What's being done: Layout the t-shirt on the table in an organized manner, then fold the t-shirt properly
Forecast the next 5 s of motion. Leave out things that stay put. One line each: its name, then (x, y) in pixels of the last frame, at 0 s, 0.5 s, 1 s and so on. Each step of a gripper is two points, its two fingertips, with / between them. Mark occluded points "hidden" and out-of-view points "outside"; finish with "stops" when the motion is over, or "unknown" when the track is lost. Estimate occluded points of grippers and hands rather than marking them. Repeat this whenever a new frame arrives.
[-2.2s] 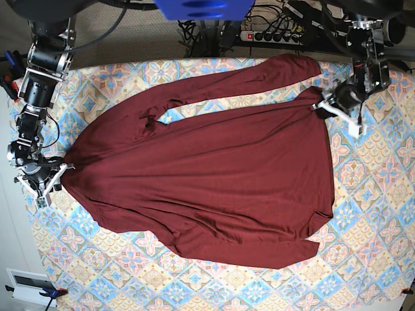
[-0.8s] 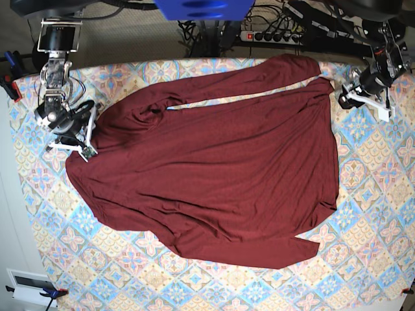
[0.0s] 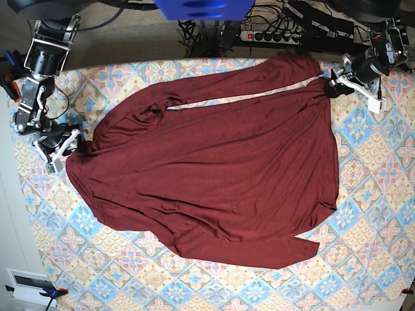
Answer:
dark red long-sleeve shirt: (223, 163) (223, 163) (223, 163) (222, 164) (222, 164) (222, 164) (219, 167) (219, 170) (220, 173) stops
robot's left gripper: (336, 94)/(326, 97) (330, 87)/(320, 89) (316, 73)/(305, 74) (320, 67)/(309, 68) (304, 59)/(293, 60) (290, 62)/(289, 62) (323, 90)/(322, 90) (335, 136)/(334, 136) (320, 115)/(319, 116) (328, 106)/(322, 107) (329, 83)/(321, 87)
robot's right gripper: (84, 147)/(71, 149) (85, 163)/(72, 164) (80, 156)/(80, 156) stops

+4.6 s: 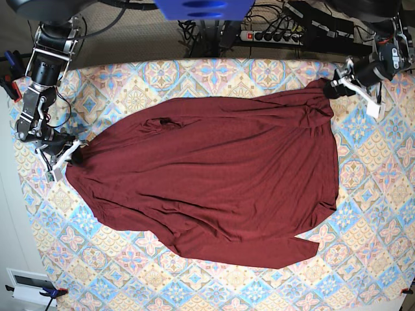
dark red long-sleeve shirt: (220, 174) (220, 174) (222, 176) (228, 174) (233, 166) (233, 166) (233, 166) (233, 166) (232, 166) (231, 160) (232, 157)
robot's left gripper: (331, 97)/(325, 98) (327, 83)/(318, 87) (308, 105)/(303, 109) (345, 109)/(344, 110) (355, 113)/(353, 113) (355, 112)/(353, 113) (355, 112)/(353, 113) (354, 112)/(353, 113) (353, 111)/(352, 112) (352, 102)/(350, 102) (351, 96)/(350, 96)
robot's right gripper: (81, 157)/(80, 157) (81, 156)/(80, 156) (80, 157)/(80, 157) (80, 147)/(77, 148) (97, 112)/(91, 115) (116, 116)/(108, 118) (127, 115)/(118, 116) (124, 120)/(124, 120) (106, 111)/(106, 111) (91, 95)/(91, 95) (100, 87)/(98, 88)

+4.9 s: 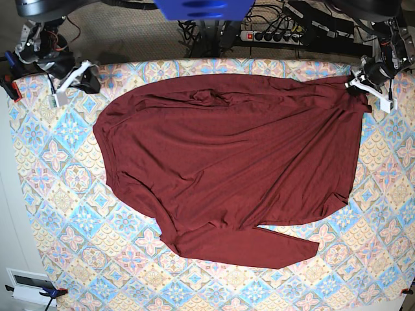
dark red long-sleeve shirt: (232, 157) (232, 157) (232, 157) (232, 157) (232, 158) (231, 155) (230, 156) (232, 168) (234, 181) (233, 179) (230, 163)
robot's left gripper: (351, 94)/(350, 95) (352, 100)/(350, 100) (352, 102)/(350, 103) (352, 106)/(351, 106) (352, 104)/(350, 105) (358, 103)/(356, 103) (362, 109)/(360, 109) (358, 123)/(356, 123) (357, 135)/(356, 136) (347, 141)/(346, 142) (355, 123)/(354, 124)
robot's right gripper: (99, 87)/(99, 87) (101, 99)/(92, 99) (102, 110)/(94, 109) (120, 113)/(112, 114) (116, 115)/(115, 115) (102, 99)/(101, 99) (93, 92)/(93, 92) (87, 120)/(87, 120) (86, 122)/(86, 122) (84, 135)/(84, 135) (86, 97)/(86, 97)

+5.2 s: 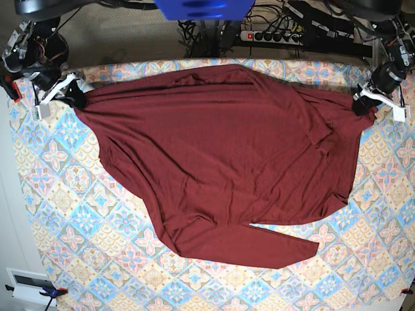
robot's left gripper: (358, 113)/(357, 113) (356, 118)/(354, 118) (357, 124)/(357, 125) (350, 111)/(346, 113) (369, 111)/(364, 115) (330, 157)/(323, 161) (326, 148)/(318, 152) (324, 148)/(318, 150) (355, 148)/(355, 148) (374, 134)/(374, 134) (385, 128)/(385, 129)
robot's right gripper: (84, 99)/(84, 99) (89, 84)/(89, 84) (87, 106)/(87, 106) (89, 102)/(88, 102) (88, 103)/(88, 103) (89, 101)/(88, 101) stops

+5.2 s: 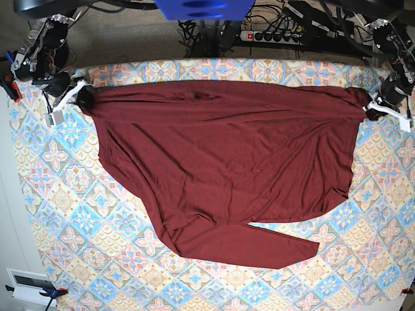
dark red long-sleeve shirt: (231, 160) (231, 159) (231, 158) (231, 158) (231, 158) (232, 155) (231, 154) (229, 161) (230, 169) (231, 177) (231, 177)
robot's left gripper: (370, 119)/(370, 119) (370, 102)/(366, 105) (373, 97)/(361, 103) (363, 101)/(352, 107) (341, 94)/(339, 94) (379, 93)/(377, 93) (368, 120)/(367, 121) (368, 148)/(367, 149) (374, 143)/(374, 144) (376, 149)/(376, 151) (370, 146)/(369, 147)
robot's right gripper: (92, 101)/(92, 101) (92, 102)/(91, 102) (98, 101)/(97, 101) (98, 101)/(97, 101) (97, 102)/(97, 102) (97, 100)/(97, 100) (98, 102)/(97, 102) (95, 114)/(95, 114) (93, 115)/(92, 115) (92, 130)/(91, 130) (91, 126)/(90, 126)

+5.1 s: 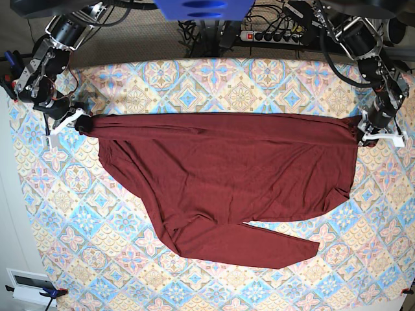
dark red long-sleeve shirt: (231, 177) (231, 176) (231, 175) (231, 175) (231, 175) (230, 174) (230, 174) (230, 174) (230, 174) (230, 163) (230, 154)
robot's left gripper: (365, 144)/(363, 147) (374, 131)/(365, 139) (371, 113)/(361, 121) (356, 126)/(348, 135) (346, 133)/(338, 140) (341, 134)/(340, 135) (341, 132)/(340, 133) (341, 132)/(340, 133) (341, 129)/(340, 130) (350, 110)/(349, 111) (352, 92)/(351, 93)
robot's right gripper: (91, 125)/(88, 124) (89, 121)/(83, 120) (121, 117)/(115, 119) (123, 114)/(117, 116) (117, 105)/(111, 107) (106, 100)/(97, 101) (116, 123)/(107, 121) (113, 130)/(107, 128) (103, 124)/(103, 124) (98, 108)/(98, 108) (95, 83)/(95, 83)

